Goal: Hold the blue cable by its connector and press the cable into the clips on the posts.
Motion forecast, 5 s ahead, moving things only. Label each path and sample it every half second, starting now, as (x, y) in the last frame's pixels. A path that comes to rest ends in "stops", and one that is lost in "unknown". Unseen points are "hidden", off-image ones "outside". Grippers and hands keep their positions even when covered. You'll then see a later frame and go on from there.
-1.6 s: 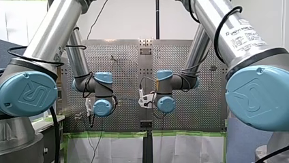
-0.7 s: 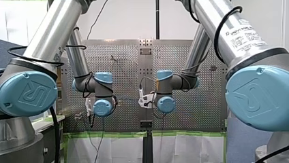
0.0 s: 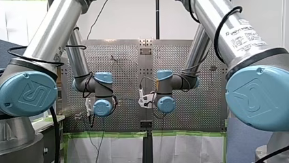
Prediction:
blue cable: (125, 100) (125, 100) (125, 100) (125, 100) (125, 100) (125, 100) (125, 100) (125, 100) (124, 100) (124, 100) (122, 105)
robot's left gripper: (114, 99) (114, 99) (114, 99) (114, 99) (114, 99) (114, 99) (114, 99) (114, 99) (114, 99) (113, 100) (108, 110)

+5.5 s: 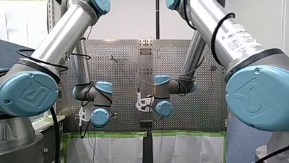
blue cable: (122, 107) (122, 99) (122, 88) (121, 80) (118, 73) (116, 67) (115, 64) (115, 63) (115, 62) stops
robot's left gripper: (107, 112) (106, 104) (109, 88) (106, 79) (103, 71) (100, 66) (103, 65) (104, 56) (107, 61) (107, 59) (106, 57)
robot's right gripper: (150, 100) (152, 95) (149, 85) (146, 80) (141, 72) (139, 68) (138, 65) (137, 62) (138, 61) (138, 62) (137, 59)

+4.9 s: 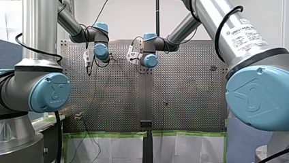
robot's left gripper: (107, 58) (105, 58) (106, 61) (104, 59) (104, 58) (103, 60) (103, 60) (102, 61) (104, 64) (103, 64) (105, 58)
robot's right gripper: (137, 60) (137, 58) (137, 59) (139, 60) (143, 60) (146, 62) stops

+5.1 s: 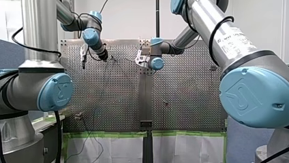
robot's left gripper: (106, 57) (111, 56) (112, 55) (116, 53) (124, 57) (121, 61) (121, 54) (122, 57) (121, 54) stops

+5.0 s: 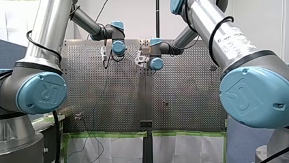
blue cable: (116, 58) (116, 58) (116, 58) (116, 58) (116, 58) (117, 60) (119, 62) (120, 64) (122, 67) (124, 69) (126, 72)
robot's left gripper: (121, 52) (123, 53) (123, 53) (123, 54) (123, 54) (127, 66) (129, 75) (133, 84) (137, 91) (144, 100) (148, 100)
robot's right gripper: (145, 64) (146, 64) (147, 66) (147, 66) (147, 66) (149, 72) (153, 83) (157, 92) (162, 99) (170, 104) (178, 106)

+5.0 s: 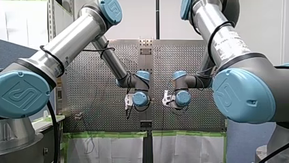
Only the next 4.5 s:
blue cable: (126, 72) (127, 74) (129, 75) (130, 76) (131, 77) (132, 78) stops
robot's left gripper: (148, 100) (148, 101) (152, 103) (154, 102) (156, 106) (161, 108) (163, 109) (162, 107) (160, 105) (161, 105)
robot's right gripper: (178, 106) (180, 103) (179, 103) (181, 105) (183, 106) (184, 105) (188, 104) stops

